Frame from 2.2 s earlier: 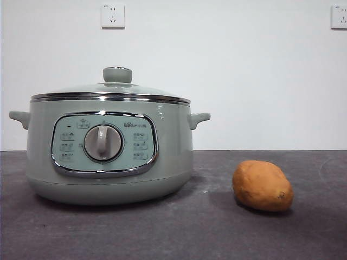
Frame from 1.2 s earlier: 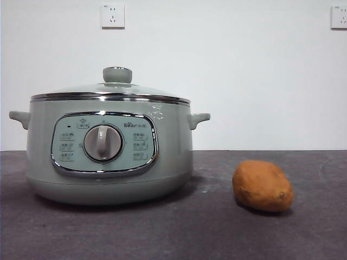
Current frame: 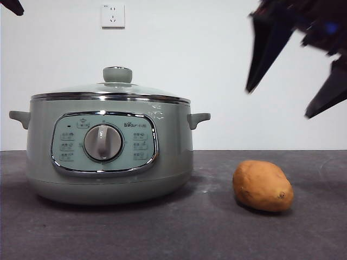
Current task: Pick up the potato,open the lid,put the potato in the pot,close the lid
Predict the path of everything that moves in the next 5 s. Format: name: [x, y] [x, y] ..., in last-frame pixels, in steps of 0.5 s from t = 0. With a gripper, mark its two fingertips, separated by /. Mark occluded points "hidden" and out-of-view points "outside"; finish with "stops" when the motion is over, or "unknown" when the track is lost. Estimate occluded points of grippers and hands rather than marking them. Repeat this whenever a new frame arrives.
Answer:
orange-brown potato: [263, 186] [263, 186] [280, 156] [299, 118] [309, 112] [311, 112] [296, 83] [203, 44] [129, 101] hidden hidden
glass pot lid with knob: [111, 88] [111, 88] [111, 88] [111, 88] [111, 88] [111, 88] [75, 18] hidden hidden hidden [27, 1]
left gripper: [21, 15]/[23, 11] [20, 15]/[22, 12] [27, 29]/[43, 18] [66, 49]/[94, 32] [103, 77]/[134, 68] [107, 82]/[134, 79] outside outside outside outside outside
right gripper: [248, 92]/[307, 116] [228, 186]/[290, 190] [247, 160]/[301, 156] [263, 123]/[322, 119] [272, 119]/[332, 114] [274, 119]/[333, 114] [262, 88]/[320, 82] [178, 45]/[223, 48] [110, 101]/[147, 104] [98, 137]/[136, 141] [117, 59]/[156, 72]

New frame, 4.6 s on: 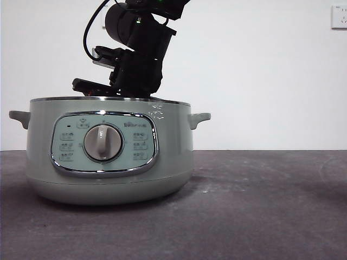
glass pot lid with knob: hidden [27, 1] [86, 51] [104, 78] [110, 88] stops
left gripper: outside outside [86, 39]/[114, 36] [100, 69]/[127, 66] [105, 82]/[135, 79] [95, 47]/[128, 36] outside outside outside outside outside
right gripper: [98, 141]/[137, 145] [120, 46]/[159, 59] outside outside outside outside outside [299, 14]/[302, 17] [302, 22]/[306, 26] [304, 29]/[309, 34] [304, 29]/[309, 34]

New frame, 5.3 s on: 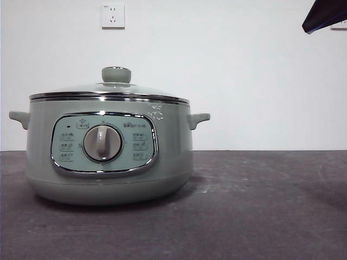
right gripper: [304, 29]/[309, 34] [305, 27]/[310, 31] [311, 17]/[315, 22] outside outside outside outside outside outside outside outside

